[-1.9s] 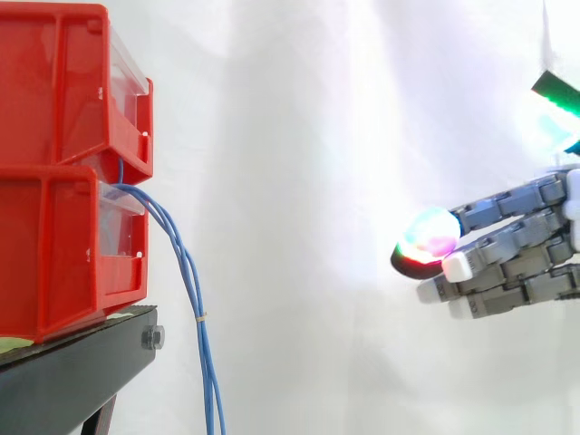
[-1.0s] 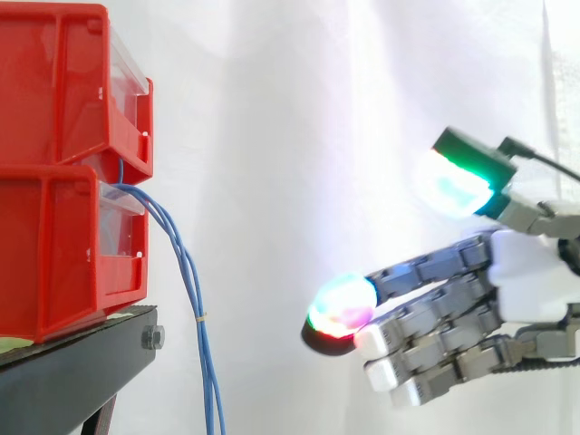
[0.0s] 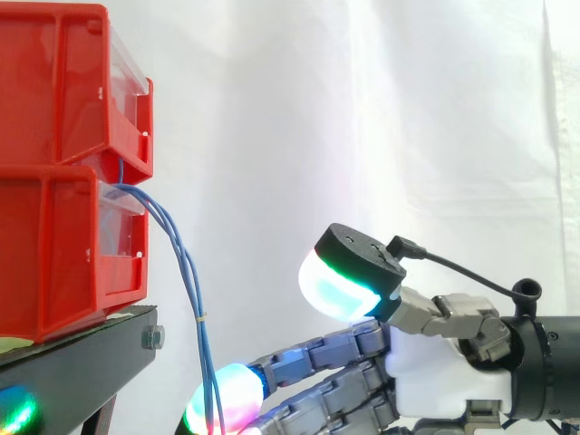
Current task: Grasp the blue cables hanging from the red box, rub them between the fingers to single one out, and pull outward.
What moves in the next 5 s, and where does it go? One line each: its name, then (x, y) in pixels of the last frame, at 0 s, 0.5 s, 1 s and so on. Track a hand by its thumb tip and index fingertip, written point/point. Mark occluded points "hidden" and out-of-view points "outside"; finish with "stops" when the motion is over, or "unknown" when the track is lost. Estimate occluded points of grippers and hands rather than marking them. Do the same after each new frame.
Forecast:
blue cable bundle: (192, 281) (193, 281) (196, 281) (206, 280) (236, 279) (249, 279) (266, 274) (279, 259) (291, 242) (303, 227) (313, 220)
five-fingered robot hand: (329, 288)/(221, 397) (295, 336)/(186, 421) (277, 364)/(167, 433) (285, 344)/(186, 410) (286, 295)/(217, 329) (290, 292)/(233, 310) (308, 281)/(248, 302) (313, 257)/(258, 282) (313, 230)/(267, 260) (315, 203)/(275, 240) (321, 177)/(280, 230)

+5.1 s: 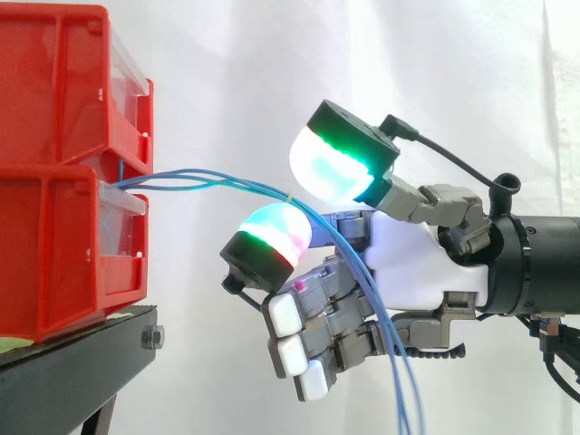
blue cable bundle: (315, 218) (321, 222) (294, 216) (301, 216) (308, 216) (324, 214) (319, 211) (317, 197) stops
five-fingered robot hand: (323, 172)/(281, 228) (304, 187)/(285, 232) (318, 200)/(276, 238) (333, 222)/(281, 237) (347, 243)/(285, 236) (333, 187)/(303, 234) (335, 194)/(303, 234) (358, 206)/(304, 222) (342, 191)/(302, 223) stops

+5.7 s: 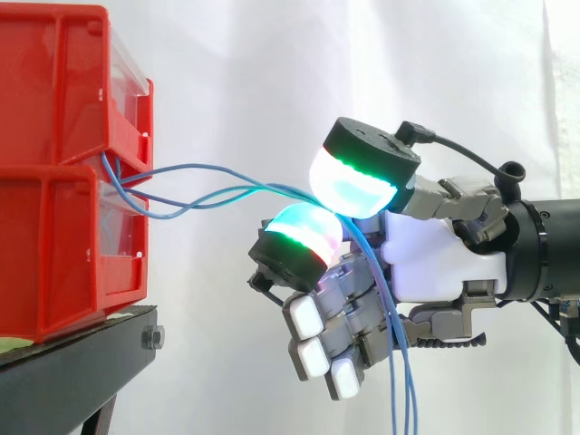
blue cable bundle: (315, 201) (311, 186) (306, 187) (296, 193) (287, 195) (292, 199) (296, 204) (300, 208) (322, 238) (344, 284) (348, 241)
five-fingered robot hand: (344, 189)/(309, 228) (367, 211)/(313, 220) (362, 206)/(308, 221) (345, 193)/(300, 224) (339, 194)/(297, 231) (339, 193)/(297, 234) (333, 194)/(296, 236) (328, 194)/(295, 237) (367, 227)/(339, 274) (455, 290)/(437, 342) (453, 241)/(419, 297)

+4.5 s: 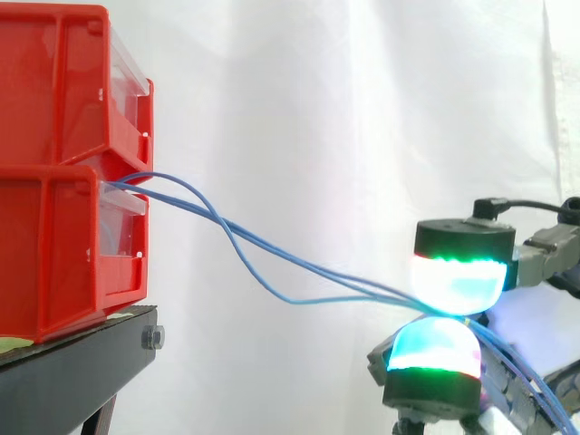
blue cable bundle: (344, 284) (348, 241) (348, 243) (346, 244) (344, 244) (346, 245) (343, 238) (345, 237) (343, 223) (344, 224) (345, 229)
five-fingered robot hand: (455, 290)/(437, 342) (453, 241)/(419, 297) (465, 252)/(421, 296) (477, 264)/(420, 297) (474, 261)/(416, 297) (463, 258)/(416, 295) (470, 256)/(414, 294) (445, 235)/(410, 280) (468, 252)/(408, 274) (467, 250)/(409, 274) (458, 241)/(410, 275)

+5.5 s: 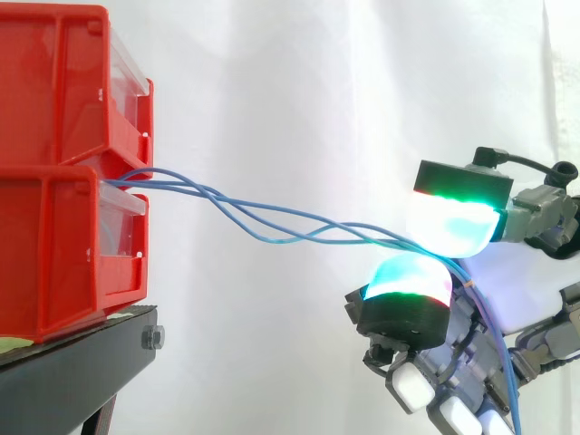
blue cable bundle: (347, 234) (347, 229) (345, 240) (342, 269) (343, 275) (345, 280) (342, 281) (337, 281) (334, 282) (336, 268) (336, 266)
five-fingered robot hand: (449, 233)/(411, 275) (459, 238)/(409, 273) (445, 241)/(404, 279) (441, 270)/(416, 315) (428, 267)/(422, 314) (415, 264)/(427, 313) (422, 262)/(422, 318) (441, 263)/(410, 326) (451, 275)/(403, 326) (478, 298)/(402, 311) (456, 275)/(404, 308)

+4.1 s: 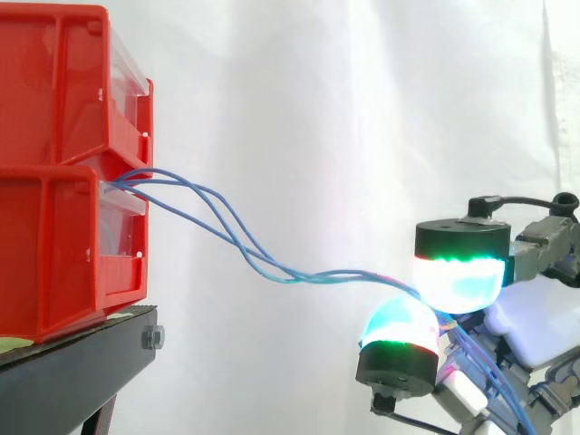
blue cable bundle: (334, 276) (336, 266) (336, 266) (336, 262) (338, 270) (339, 266) (340, 263) (339, 254) (337, 241) stops
five-fingered robot hand: (455, 288)/(402, 321) (484, 300)/(401, 309) (449, 269)/(404, 307) (484, 302)/(404, 303) (451, 276)/(404, 305) (466, 287)/(406, 303) (451, 271)/(407, 300) (441, 256)/(397, 287) (457, 261)/(384, 272) (446, 255)/(384, 275) (438, 255)/(382, 275)

